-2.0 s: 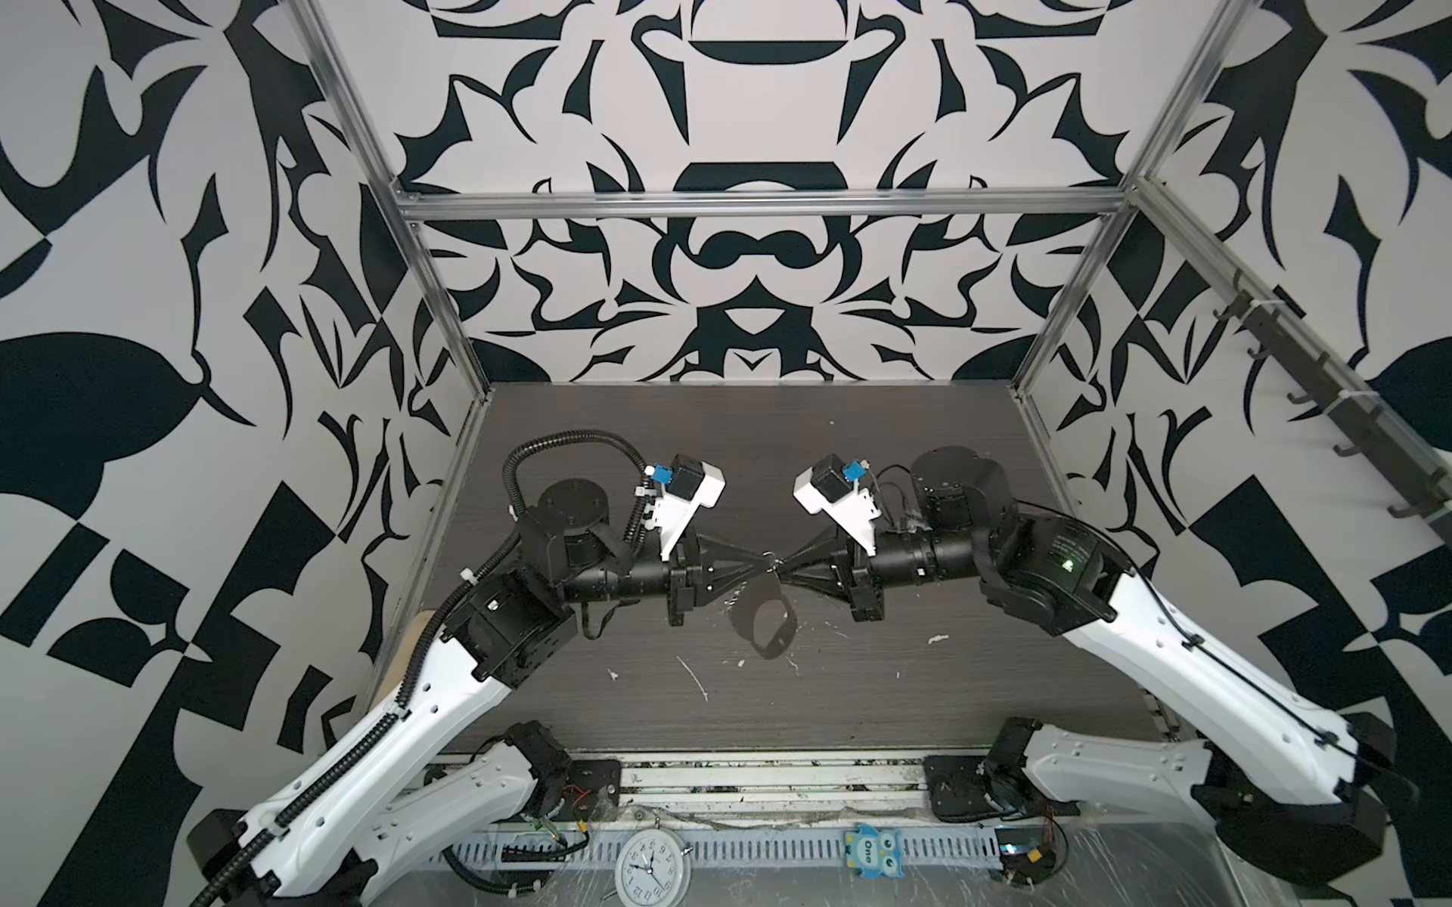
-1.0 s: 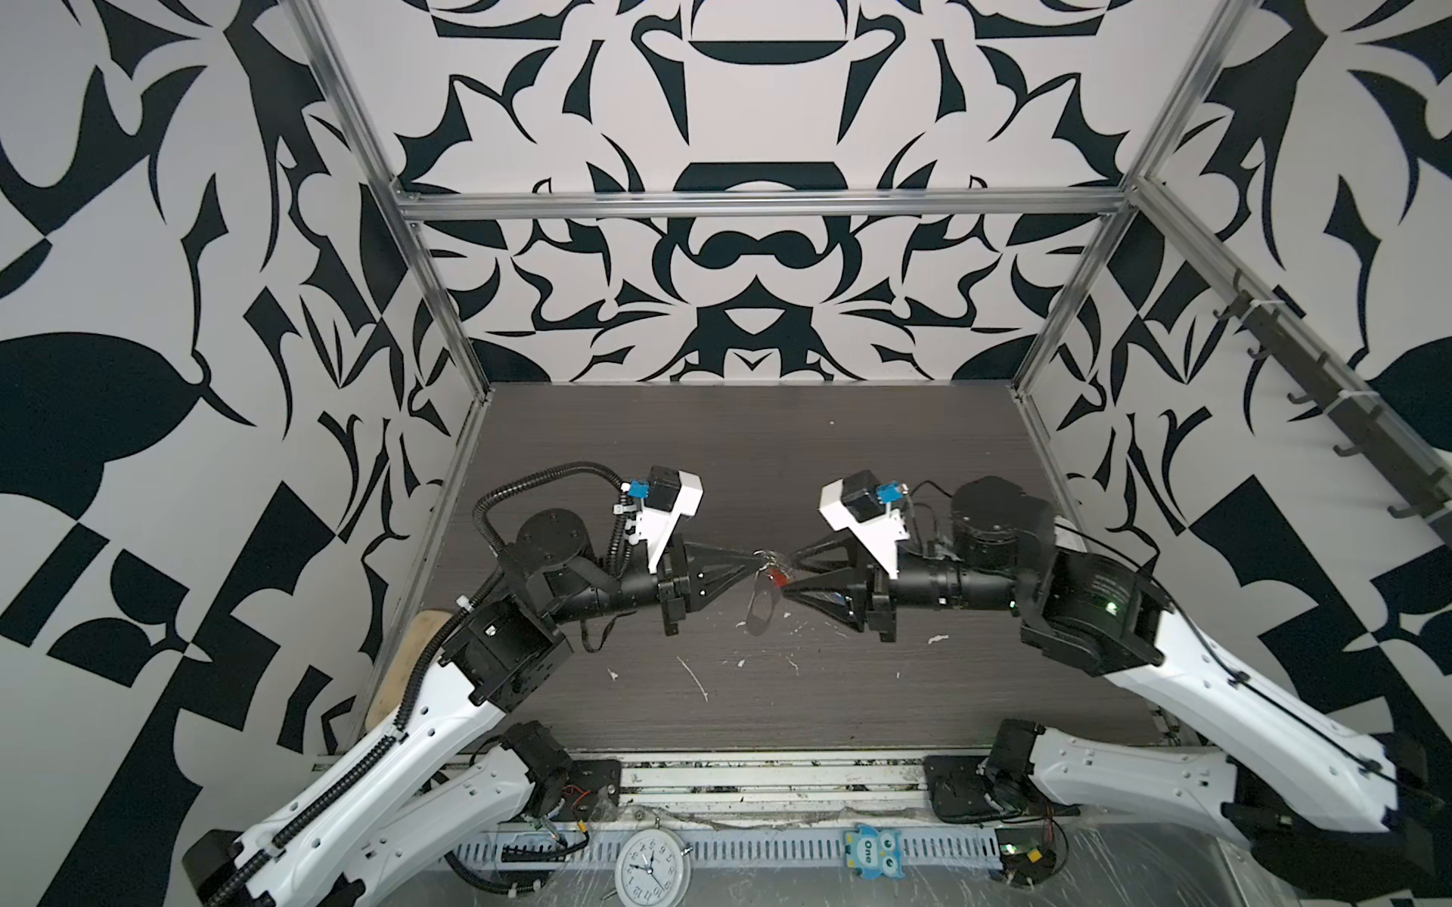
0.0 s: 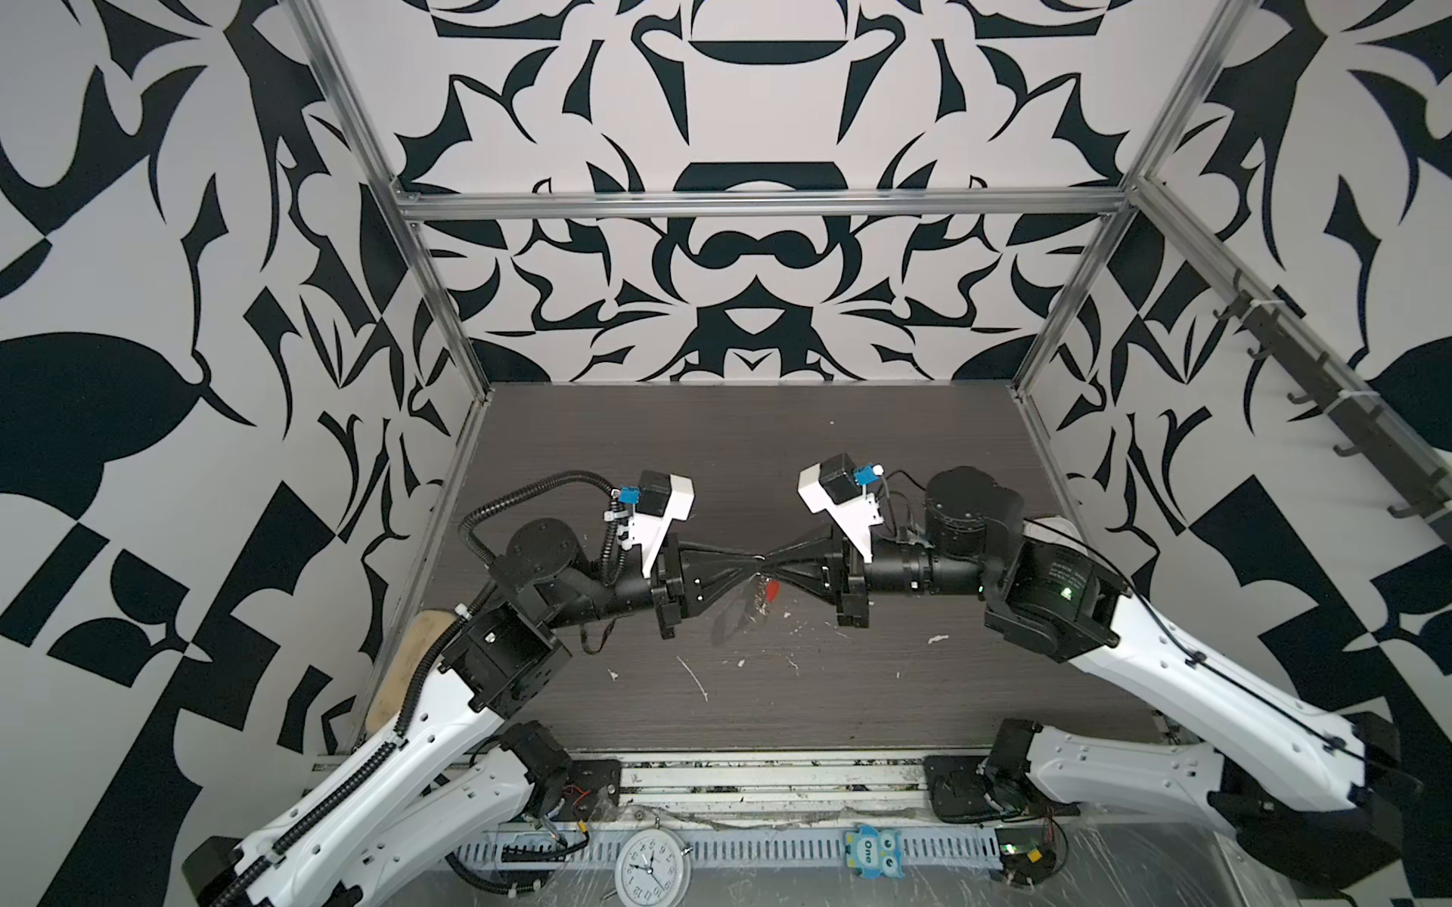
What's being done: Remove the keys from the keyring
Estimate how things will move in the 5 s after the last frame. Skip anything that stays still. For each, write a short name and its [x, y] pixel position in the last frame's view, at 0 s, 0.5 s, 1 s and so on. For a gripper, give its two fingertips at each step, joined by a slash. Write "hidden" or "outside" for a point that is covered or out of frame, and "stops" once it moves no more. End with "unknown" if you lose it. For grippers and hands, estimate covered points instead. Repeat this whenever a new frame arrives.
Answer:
flat metal key holder with rings: [740, 608] [774, 608] [766, 619] [760, 621] [759, 615] [760, 607] [762, 600] [754, 593] [726, 581] [726, 587] [726, 594]
key with red tag: [769, 587] [783, 596] [787, 604] [787, 604] [779, 599] [769, 595] [767, 582] [763, 571] [758, 559] stops
robot's left gripper: [755, 560]/[757, 566] [764, 570]/[768, 588] [760, 578]/[765, 594] [762, 579]/[765, 590] [767, 580]/[767, 581] [759, 572]/[759, 572] [758, 561]/[758, 561] [750, 544]/[750, 544] stops
robot's right gripper: [761, 563]/[761, 562] [774, 573]/[774, 572] [777, 581]/[777, 581] [775, 585]/[776, 585] [773, 579]/[773, 579] [783, 593]/[787, 568] [773, 570]/[773, 570] [762, 565]/[762, 565] [769, 577]/[774, 554] [755, 552]/[763, 530] [754, 549]/[754, 548]

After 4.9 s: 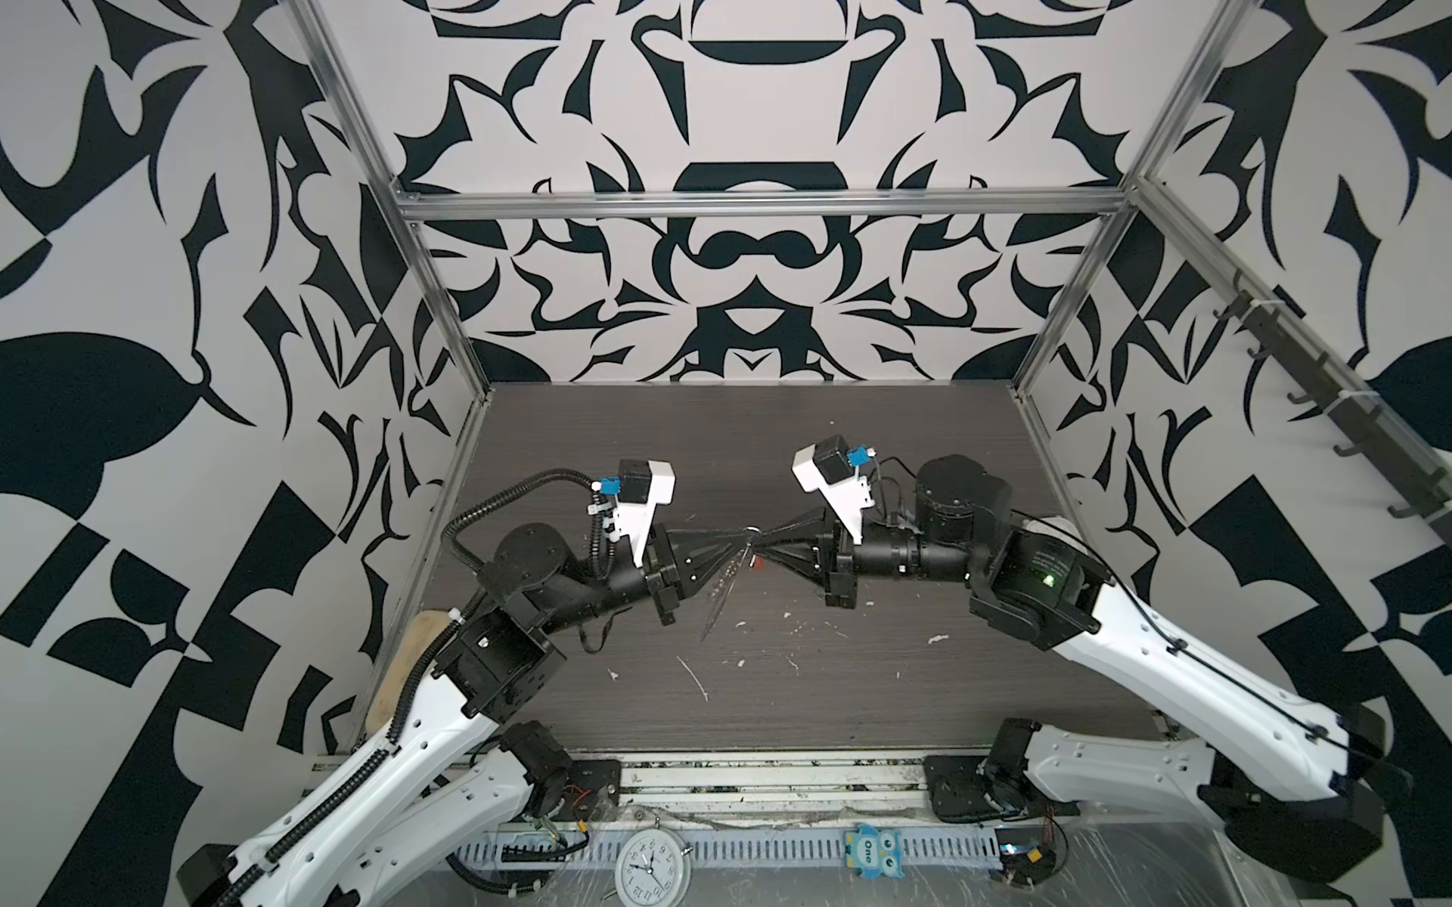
flat metal key holder with rings: [724, 592] [739, 611] [755, 616] [772, 610] [751, 596] [731, 591] [731, 591] [738, 585] [740, 581] [751, 598] [753, 617]
key with red tag: [751, 558] [770, 582] [770, 589] [776, 591] [761, 590] [750, 585] [748, 576] [749, 570] [752, 564] [763, 580] [774, 594]
robot's left gripper: [746, 538]/[746, 538] [752, 547]/[761, 568] [761, 570]/[763, 577] [764, 569]/[764, 569] [756, 560]/[756, 560] [747, 551]/[748, 551] [742, 547]/[742, 547] [739, 542]/[739, 542] [738, 537]/[738, 537] [731, 538]/[740, 559] [758, 558]/[765, 575]
robot's right gripper: [752, 547]/[753, 546] [768, 564]/[768, 563] [774, 581]/[775, 580] [773, 579]/[773, 577] [769, 579]/[769, 579] [753, 574]/[753, 573] [779, 569]/[784, 549] [751, 541]/[757, 522] [743, 545]/[743, 542] [756, 558]/[756, 558] [766, 580]/[766, 579]

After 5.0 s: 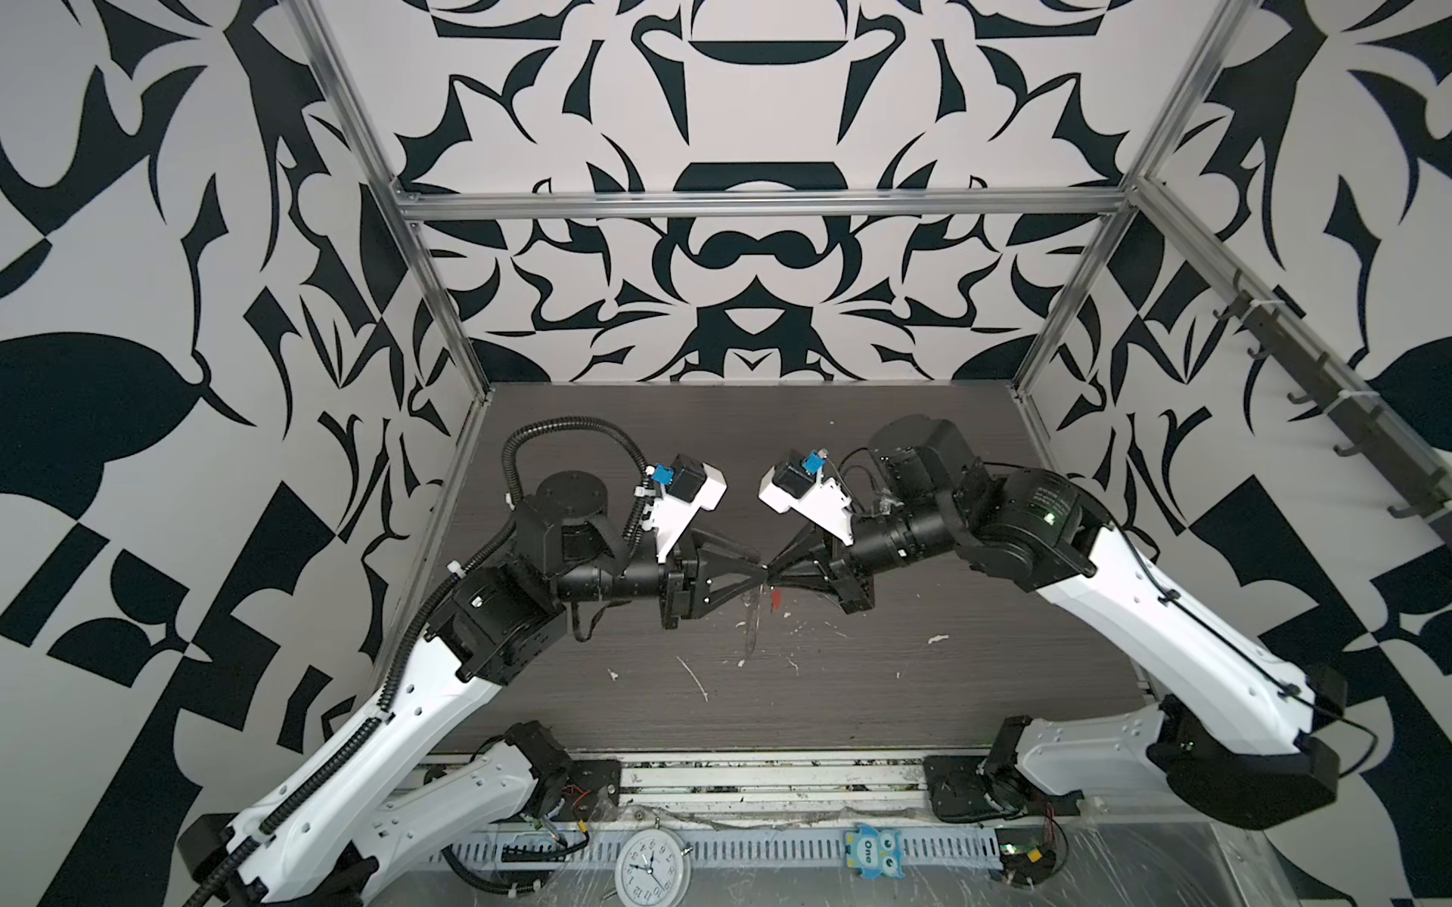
flat metal key holder with rings: [753, 617] [760, 617] [762, 610] [759, 607] [755, 604] [751, 601] [726, 590] [726, 574] [729, 592] [732, 610] [737, 614]
key with red tag: [774, 594] [778, 599] [762, 592] [763, 588] [764, 584] [765, 580] [745, 566] [760, 540] [811, 607] [862, 674] [883, 701]
robot's left gripper: [758, 558]/[765, 575] [764, 566]/[767, 574] [758, 565]/[758, 565] [759, 556]/[760, 556] [755, 553]/[755, 553] [754, 550]/[754, 550] [743, 533]/[743, 533] [739, 522]/[739, 522] [734, 536]/[734, 536] [732, 542]/[733, 543] [721, 598]/[722, 598]
robot's right gripper: [766, 580]/[766, 579] [768, 579]/[768, 579] [762, 577]/[764, 567] [765, 582]/[767, 568] [770, 582]/[771, 571] [767, 572]/[767, 572] [749, 567]/[749, 567] [740, 572]/[740, 572] [779, 584]/[782, 564] [799, 576]/[808, 560] [819, 580]/[829, 571]

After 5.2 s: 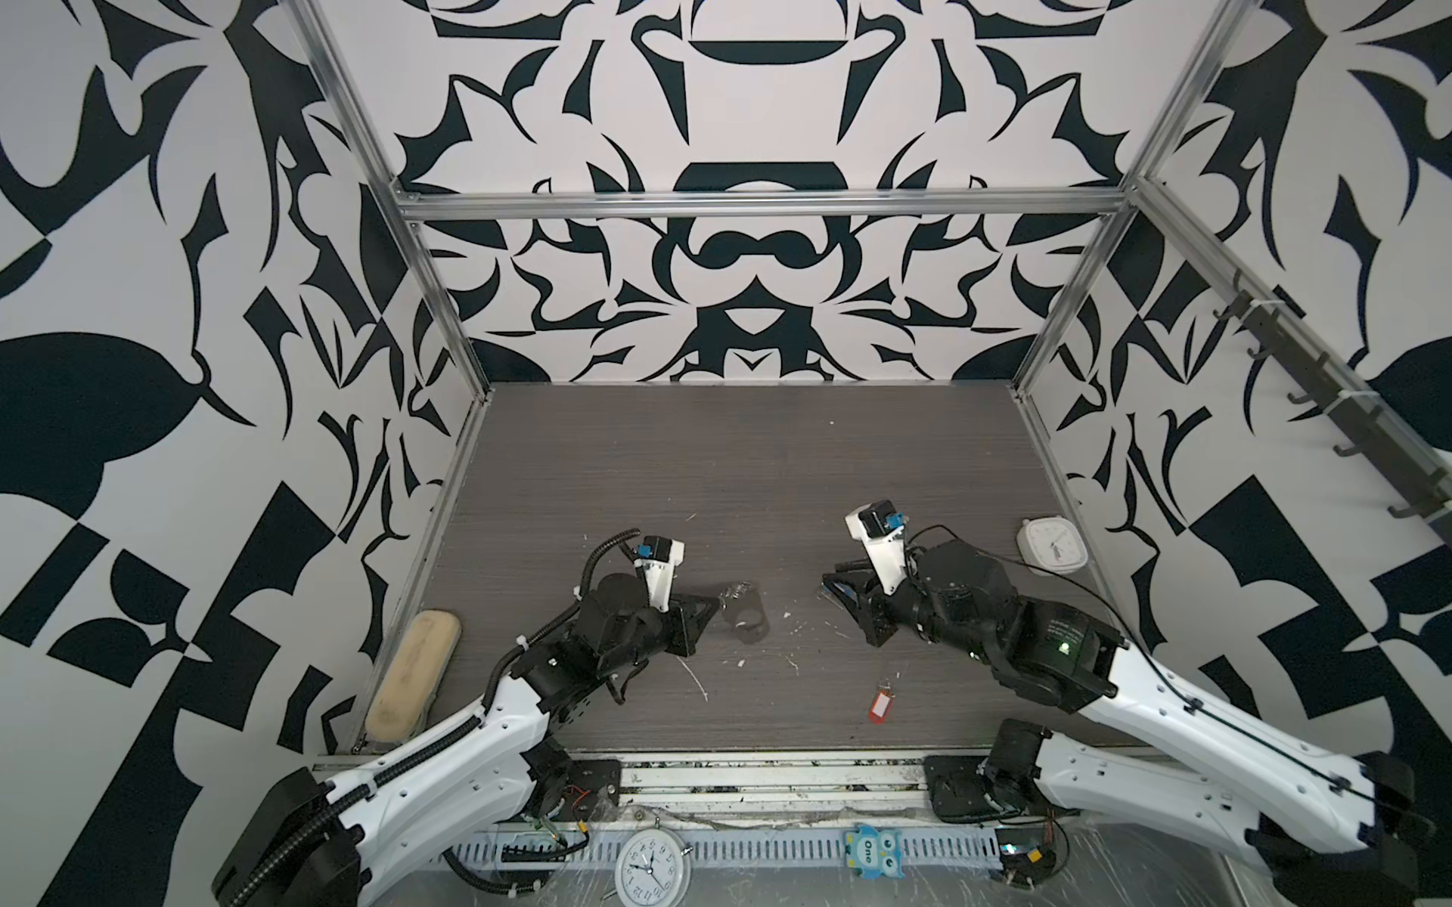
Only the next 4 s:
robot's left gripper: [716, 602]/[717, 602] [669, 591]/[714, 590] [569, 502]/[633, 489] [511, 526]/[567, 512] stops
robot's right gripper: [825, 579]/[836, 570] [832, 571]/[858, 556] [832, 553]/[893, 536] [858, 527]/[925, 518] [879, 515]/[946, 509] [933, 486]/[1000, 493] [941, 525]/[1000, 531] [928, 524]/[985, 530] [919, 522]/[974, 525]

